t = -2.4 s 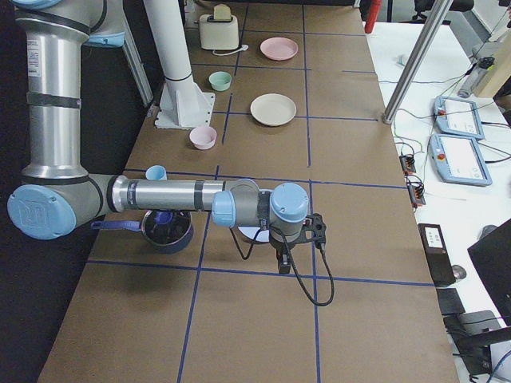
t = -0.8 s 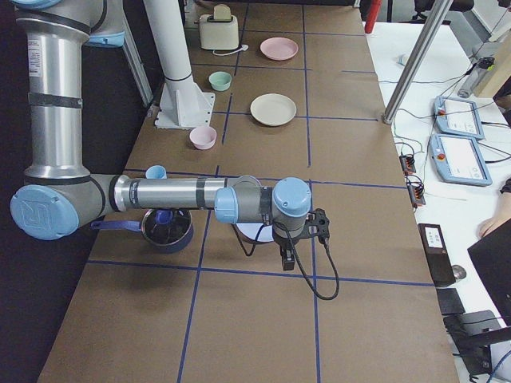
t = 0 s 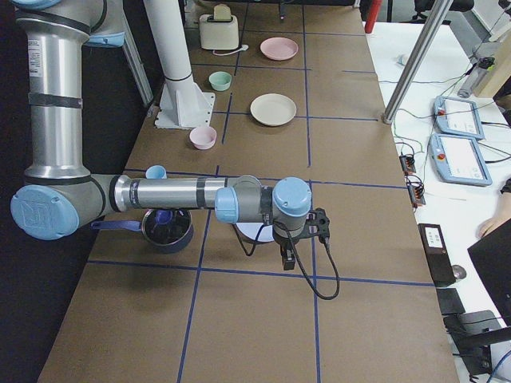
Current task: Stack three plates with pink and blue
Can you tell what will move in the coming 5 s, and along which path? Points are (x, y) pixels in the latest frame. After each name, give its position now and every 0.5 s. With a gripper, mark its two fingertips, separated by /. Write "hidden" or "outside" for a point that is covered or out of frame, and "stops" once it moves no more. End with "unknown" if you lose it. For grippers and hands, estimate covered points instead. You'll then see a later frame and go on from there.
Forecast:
pink plate: (279, 49) (279, 49) (279, 49) (278, 49) (276, 49) (279, 43) (283, 37) (297, 41) (288, 65) (280, 89) (273, 108)
robot's left gripper: (281, 18)/(281, 23) (277, 32)/(278, 38) (274, 38)/(275, 44) (274, 41)/(274, 44) (273, 42)/(273, 43) (273, 39)/(273, 39) (278, 28)/(278, 29) (291, 34)/(291, 34) (280, 68)/(280, 68) (270, 85)/(271, 85) (267, 84)/(271, 87)

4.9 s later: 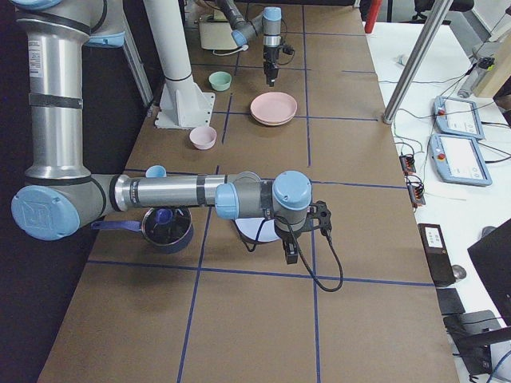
blue plate: (264, 215) (264, 215) (264, 215) (264, 215) (264, 215) (265, 213) (268, 209) (272, 204) (294, 158) (307, 119) (293, 105)
robot's left gripper: (268, 85)/(271, 87) (267, 80)/(273, 84) (269, 67)/(274, 73) (268, 53)/(272, 60) (269, 51)/(273, 57) (269, 49)/(273, 56) (269, 49)/(273, 56) (269, 49)/(273, 56) (277, 40)/(278, 48) (288, 26)/(287, 34) (295, 18)/(293, 26)
robot's right gripper: (285, 229)/(289, 257) (286, 227)/(290, 254) (281, 228)/(282, 253) (274, 226)/(272, 250) (268, 230)/(266, 253) (268, 235)/(267, 246) (268, 237)/(268, 238) (271, 226)/(271, 227) (292, 185)/(292, 187) (309, 137)/(309, 138) (293, 119)/(293, 120)

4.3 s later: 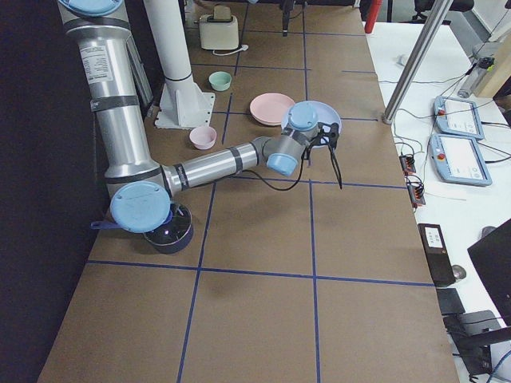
blue plate: (311, 124) (298, 109) (286, 101) (281, 103) (276, 106) stops
robot's left gripper: (285, 30)/(284, 38) (293, 20)/(291, 28) (295, 16)/(293, 24) (295, 16)/(293, 23) (295, 16)/(293, 23) (294, 16)/(293, 23) (297, 6)/(294, 13) outside outside stops
robot's right gripper: (308, 151)/(308, 152) (301, 123)/(301, 124) (282, 116)/(282, 117) (277, 114)/(277, 115) (274, 114)/(273, 115) (273, 106)/(272, 118) (285, 107)/(283, 123) (303, 139)/(307, 156) (304, 170)/(311, 190) (299, 195)/(306, 218) (290, 228)/(296, 255)

